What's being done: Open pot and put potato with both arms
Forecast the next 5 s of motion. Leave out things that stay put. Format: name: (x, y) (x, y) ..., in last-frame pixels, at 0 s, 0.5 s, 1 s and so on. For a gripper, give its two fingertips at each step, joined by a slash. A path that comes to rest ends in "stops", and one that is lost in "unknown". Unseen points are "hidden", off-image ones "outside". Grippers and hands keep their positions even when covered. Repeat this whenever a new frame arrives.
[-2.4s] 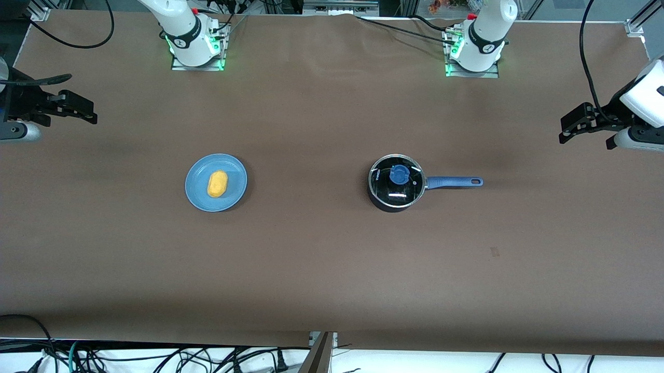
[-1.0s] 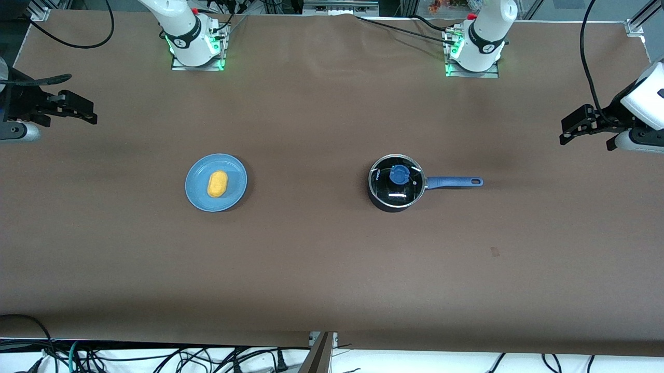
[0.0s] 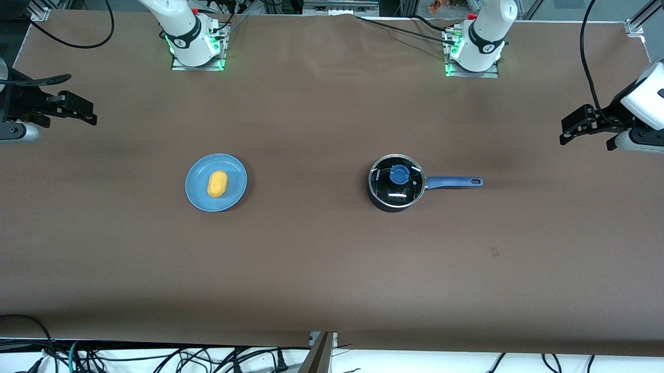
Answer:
robot's left gripper: (562, 141)/(606, 146) (562, 142)/(605, 146) (557, 144)/(600, 149) (546, 160)/(587, 165) (530, 147)/(567, 152) (472, 148)/(507, 147) (399, 159)/(429, 156) (387, 176)/(416, 173) (385, 177)/(413, 174) (381, 175)/(409, 173) (390, 177)/(403, 176)
robot's right gripper: (51, 124)/(94, 121) (51, 124)/(94, 122) (53, 125)/(95, 123) (62, 133)/(103, 131) (95, 153)/(132, 149) (154, 175)/(187, 177) (185, 185)/(214, 190) (199, 185)/(225, 194) (203, 185)/(228, 194) (207, 184)/(226, 191) (211, 185)/(227, 190)

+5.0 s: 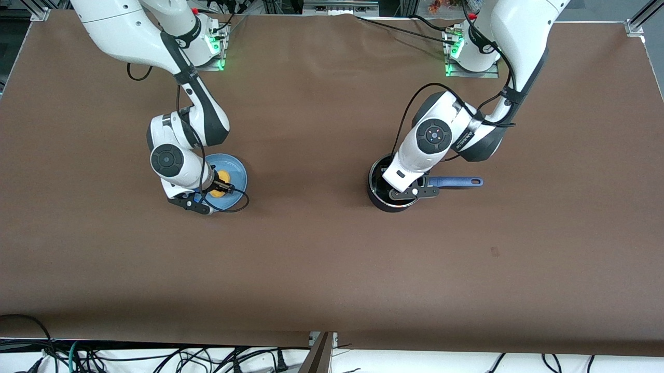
yellow potato: (220, 183) (228, 187) (265, 186) (307, 184) (364, 183) (386, 178) (392, 178) (398, 183) (404, 187) stops
glass lid with blue knob: (396, 180) (404, 181) (446, 187) (489, 194) (529, 203) (511, 211) stops
robot's left gripper: (390, 177)/(403, 176) (391, 177)/(404, 176) (422, 181)/(437, 182) (492, 189)/(506, 192) (526, 200)/(539, 204) (506, 207)/(519, 211) (502, 203)/(528, 213) (522, 203)/(551, 215) (550, 173)/(589, 187) (540, 146)/(581, 158) (533, 140)/(573, 146)
robot's right gripper: (211, 185)/(227, 190) (216, 189)/(232, 194) (231, 190)/(248, 194) (304, 181)/(321, 187) (360, 185)/(376, 189) (381, 178)/(396, 181) (387, 176)/(402, 179) (382, 176)/(406, 180) (345, 180)/(374, 185) (256, 172)/(290, 172) (151, 161)/(189, 156)

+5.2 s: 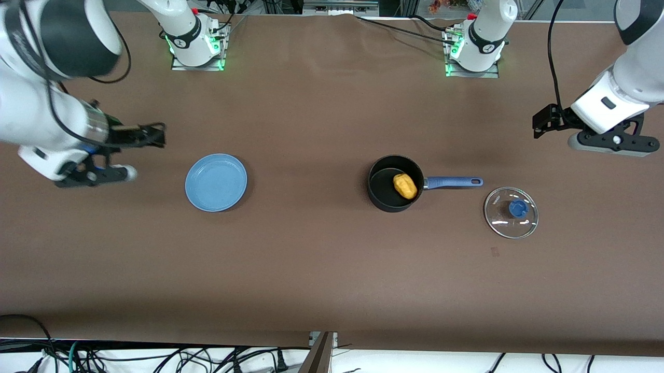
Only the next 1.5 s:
robot's left gripper: (537, 135)/(578, 140) (544, 134)/(587, 138) (562, 138)/(607, 140) (558, 142)/(603, 146)
robot's right gripper: (120, 147)/(160, 143) (71, 113)/(114, 112) (60, 104)/(103, 102) (63, 107)/(107, 105)

